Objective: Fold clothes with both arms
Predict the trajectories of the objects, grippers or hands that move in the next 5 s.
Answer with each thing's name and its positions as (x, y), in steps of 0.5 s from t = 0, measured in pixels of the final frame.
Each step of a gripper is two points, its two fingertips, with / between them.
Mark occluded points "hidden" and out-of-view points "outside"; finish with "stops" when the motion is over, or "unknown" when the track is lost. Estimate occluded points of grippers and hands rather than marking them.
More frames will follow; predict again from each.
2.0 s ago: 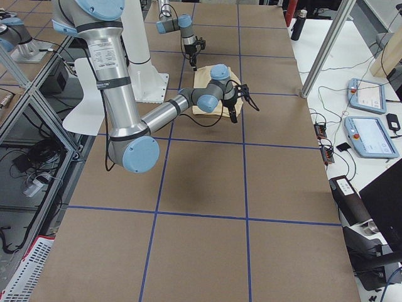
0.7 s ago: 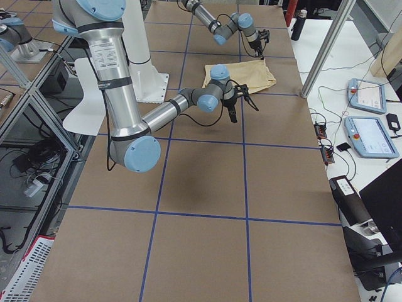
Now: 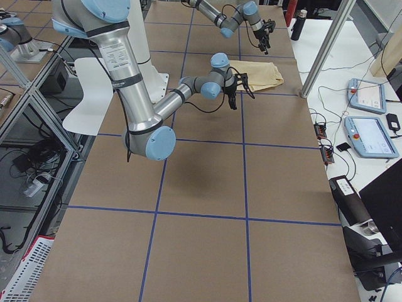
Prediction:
pale yellow shirt: (246, 76) (246, 76) (246, 76) (246, 76) (246, 76) (246, 76) (246, 77) (245, 77) (243, 79) (239, 82) (236, 86)
robot's left gripper: (269, 49)/(267, 54) (262, 42)/(259, 50) (260, 41)/(257, 49) stops
robot's right gripper: (234, 96)/(235, 109) (234, 81)/(231, 92) (229, 81)/(228, 86) (229, 85)/(229, 89) (229, 86)/(228, 90) (228, 85)/(228, 89) (227, 87)/(227, 90) (227, 88)/(227, 88) (223, 93)/(223, 94) (215, 101)/(215, 101) (212, 100)/(212, 101)

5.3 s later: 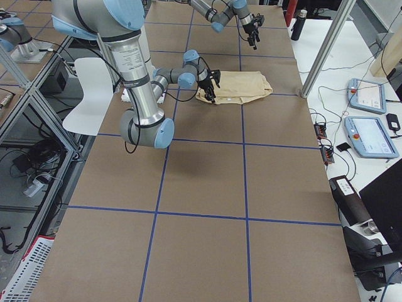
robot's right gripper: (215, 99)/(214, 102) (220, 88)/(219, 97) (215, 87)/(216, 95) (214, 92)/(216, 97) (213, 94)/(215, 97) (214, 97)/(214, 97) (210, 102)/(211, 103) (213, 94)/(216, 101) (223, 93)/(227, 100) (225, 97)/(229, 104) (229, 98)/(233, 105)

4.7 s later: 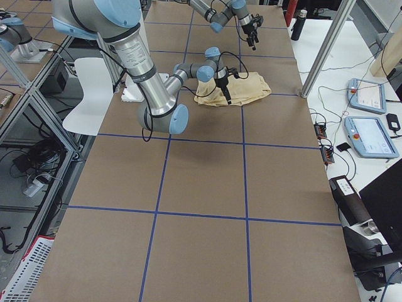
robot's left gripper: (257, 43)/(255, 50) (256, 44)/(253, 51) (256, 45)/(253, 52) (256, 45)/(253, 52) (256, 45)/(253, 52) (256, 45)/(253, 52) (256, 46)/(253, 53) (255, 46)/(252, 53) (247, 52)/(244, 58) (221, 61)/(220, 67) (205, 67)/(204, 73)
robot's right gripper: (226, 97)/(230, 104) (231, 100)/(235, 107) (237, 108)/(242, 115) (244, 91)/(247, 99) (245, 93)/(248, 100) (245, 96)/(247, 102) (249, 100)/(252, 106) (255, 110)/(259, 116) (245, 95)/(248, 105) (226, 92)/(226, 103) (220, 90)/(220, 101)

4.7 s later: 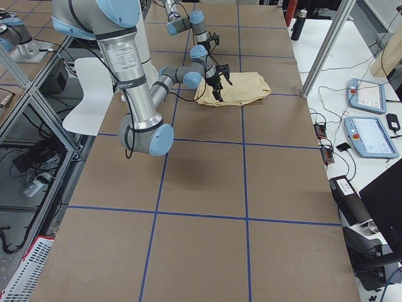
robot's left gripper: (210, 65)/(210, 70) (204, 70)/(203, 74) (203, 72)/(203, 75) (203, 73)/(203, 76) (201, 74)/(201, 77) (201, 74)/(200, 77) stops
robot's right gripper: (222, 90)/(222, 101) (220, 90)/(220, 101) (220, 90)/(219, 101) (219, 90)/(219, 101) (219, 90)/(219, 101) (219, 90)/(219, 101) (219, 90)/(219, 101) (219, 90)/(219, 102) (217, 90)/(216, 101) (209, 91)/(207, 102) (204, 93)/(200, 101)

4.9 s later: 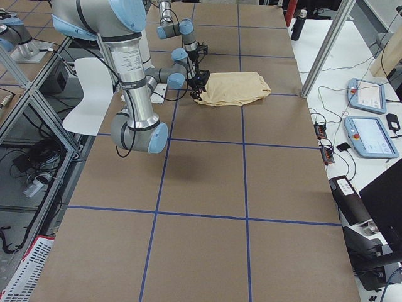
pale yellow shirt: (232, 89) (232, 89) (232, 89) (232, 89) (232, 89) (233, 89) (233, 88) (228, 87) (210, 85) (207, 84) (211, 86)
robot's left gripper: (199, 76)/(199, 76) (199, 76)/(199, 76) (199, 76)/(199, 76) (199, 76)/(199, 76) (199, 76)/(199, 76) (199, 76)/(199, 76) (199, 76)/(199, 76) (196, 72)/(196, 72) (184, 56)/(184, 56) (182, 54)/(182, 54) (192, 62)/(192, 63)
robot's right gripper: (205, 92)/(201, 101) (202, 94)/(197, 100) (201, 95)/(196, 101) (200, 97)/(196, 103) (200, 96)/(197, 101) (201, 95)/(200, 97) (201, 96)/(200, 97) (197, 90)/(196, 90) (180, 75)/(180, 75) (179, 74)/(178, 75) (199, 81)/(199, 82)

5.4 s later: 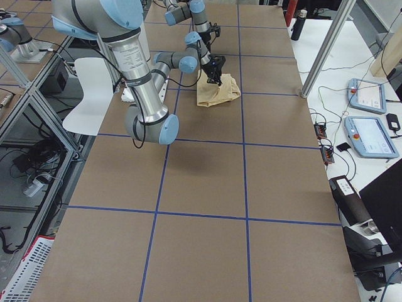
pale yellow shirt: (215, 87) (219, 87) (221, 87) (224, 87) stops
robot's left gripper: (210, 61)/(210, 61) (227, 65)/(227, 65) (234, 65)/(234, 65) (238, 68)/(238, 68) (242, 63)/(241, 68) (240, 48)/(236, 54) (241, 19)/(235, 25) outside/(232, 1) outside outside outside
robot's right gripper: (221, 85)/(221, 86) (228, 87)/(228, 87) (233, 87)/(233, 88) (236, 88)/(236, 88) (241, 87)/(239, 93) (243, 90)/(242, 102) (245, 128)/(249, 142) (231, 173)/(234, 193) (217, 191)/(217, 213) (212, 195)/(213, 217) (212, 195)/(212, 217)

